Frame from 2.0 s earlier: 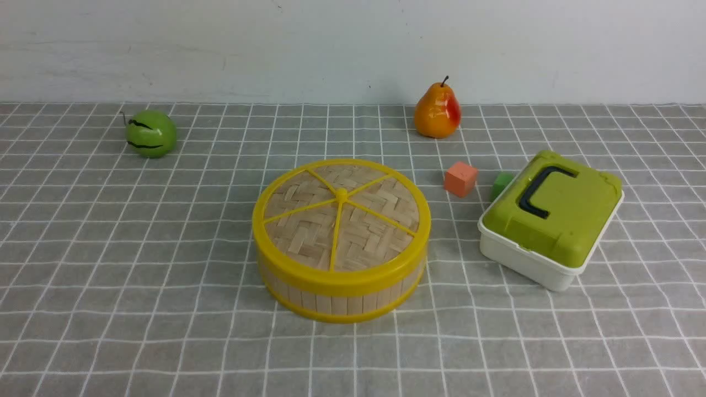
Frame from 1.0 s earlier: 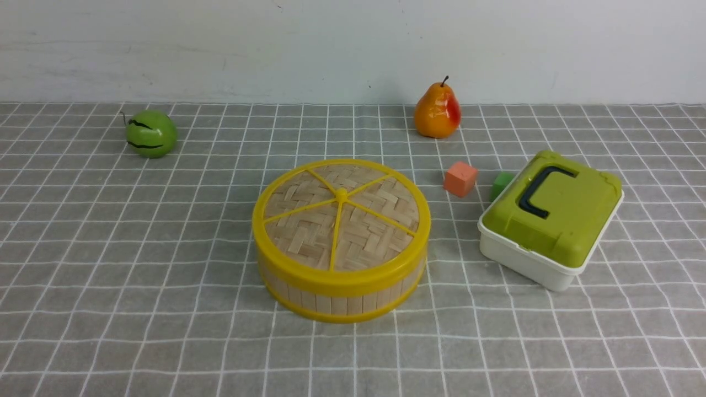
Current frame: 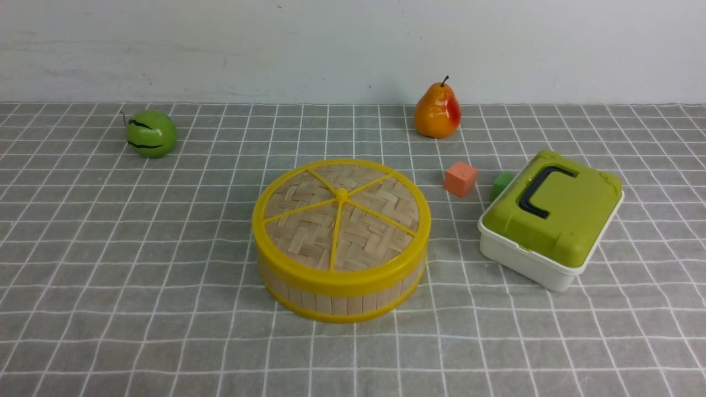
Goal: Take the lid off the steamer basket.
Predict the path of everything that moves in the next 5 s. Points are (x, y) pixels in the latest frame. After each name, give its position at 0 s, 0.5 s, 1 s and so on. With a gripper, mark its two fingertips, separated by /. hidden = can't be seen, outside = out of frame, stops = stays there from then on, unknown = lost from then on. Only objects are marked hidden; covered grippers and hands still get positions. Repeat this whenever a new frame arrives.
yellow-rimmed woven bamboo steamer lid: (342, 224) (342, 224) (342, 224) (342, 224) (342, 224) (342, 224) (342, 224) (342, 224) (341, 223) (324, 221) (238, 218)
robot's left gripper: outside outside outside outside (112, 91)/(112, 91) (335, 130)/(335, 130) (339, 154)/(361, 161) (330, 181)/(353, 189) (341, 196)/(351, 199) (340, 169)/(350, 172) (237, 34)/(249, 37)

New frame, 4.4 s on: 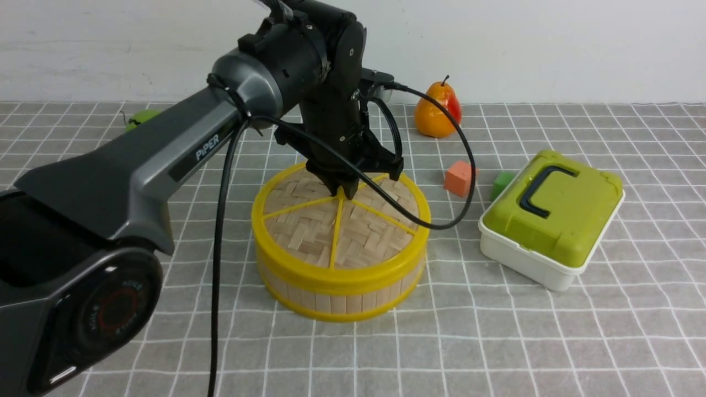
yellow-rimmed woven bamboo steamer lid: (341, 222) (255, 218) (169, 215) (143, 223) (157, 238) (165, 247) stops
robot's left gripper: (340, 187)/(349, 190) (284, 61)/(295, 64) (113, 117)/(126, 118) (157, 223)/(167, 223) (145, 194)/(179, 192) outside outside outside outside outside outside

